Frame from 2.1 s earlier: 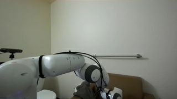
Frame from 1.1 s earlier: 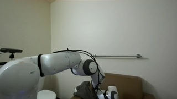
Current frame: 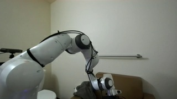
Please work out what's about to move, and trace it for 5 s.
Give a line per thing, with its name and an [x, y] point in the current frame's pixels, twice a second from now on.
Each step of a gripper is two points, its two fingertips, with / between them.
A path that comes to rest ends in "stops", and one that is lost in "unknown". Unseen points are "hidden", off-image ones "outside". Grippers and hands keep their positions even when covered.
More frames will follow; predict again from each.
light blue cloth: hidden hidden hidden [105, 94] [95, 84] [86, 79] [88, 84] [86, 84] [85, 85] [85, 86] [86, 87]
gripper: outside outside outside [107, 87]/[107, 87] [94, 69]/[94, 70] [86, 65]/[86, 66] [89, 75]/[88, 75] [84, 76]/[84, 76] [82, 76]/[81, 76] [83, 76]/[81, 77] [84, 73]/[81, 77]

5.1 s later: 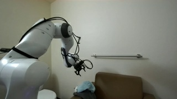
gripper: [85, 72]/[81, 76] [94, 71]/[88, 75] [105, 86]/[98, 89] [104, 85]/[97, 88] [110, 94]/[102, 96] outside outside outside/[100, 98] outside outside outside

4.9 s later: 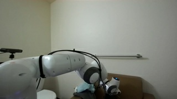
gripper: outside outside outside outside outside outside outside outside outside [97, 95]/[97, 94] [103, 89]/[103, 89]

